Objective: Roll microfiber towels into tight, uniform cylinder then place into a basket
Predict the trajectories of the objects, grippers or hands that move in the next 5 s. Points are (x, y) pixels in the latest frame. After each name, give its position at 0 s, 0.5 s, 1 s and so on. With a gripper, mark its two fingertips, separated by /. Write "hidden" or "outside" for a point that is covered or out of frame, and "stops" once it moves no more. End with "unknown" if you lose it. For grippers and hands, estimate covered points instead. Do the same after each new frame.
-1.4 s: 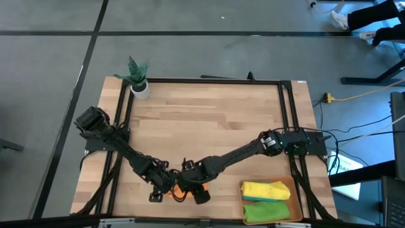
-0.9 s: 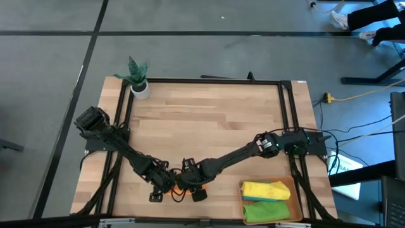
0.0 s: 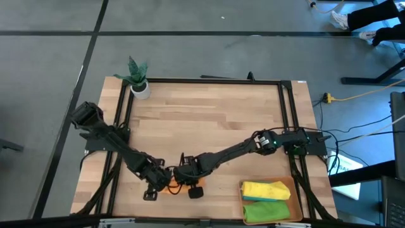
orange microfiber towel: (182, 184) (183, 178) (192, 169) (209, 171) (228, 192) (245, 205) (260, 206) stops
robot's left gripper: (160, 187)/(160, 187) (151, 186)/(151, 186) (149, 186)/(149, 186) (152, 184)/(152, 184) (158, 186)/(158, 186) (169, 195)/(169, 195) (174, 192)/(174, 192) (177, 193)/(177, 193) (177, 193)/(177, 193) (177, 193)/(177, 193) (179, 187)/(179, 187)
robot's right gripper: (190, 181)/(190, 180) (190, 177)/(190, 176) (195, 170)/(195, 170) (211, 174)/(211, 173) (235, 195)/(235, 194) (259, 210)/(259, 209) (271, 205)/(271, 204) (268, 209)/(269, 205) (269, 212)/(269, 202) (274, 215)/(274, 204) (262, 217)/(262, 204)

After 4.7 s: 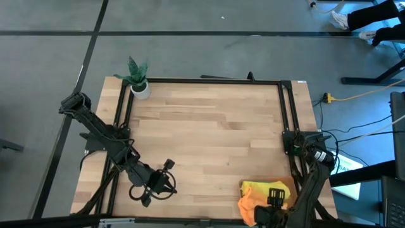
robot's left gripper: (177, 193)/(177, 193) (176, 183)/(176, 183) (168, 155)/(168, 155) (158, 140)/(158, 140) (151, 131)/(151, 131) (157, 133)/(157, 133) stops
robot's right gripper: (270, 214)/(271, 202) (249, 202)/(249, 191) (233, 158)/(233, 158) (246, 150)/(246, 150) (251, 155)/(251, 155) (255, 149)/(255, 149) (255, 152)/(255, 151) (254, 146)/(254, 145) stops

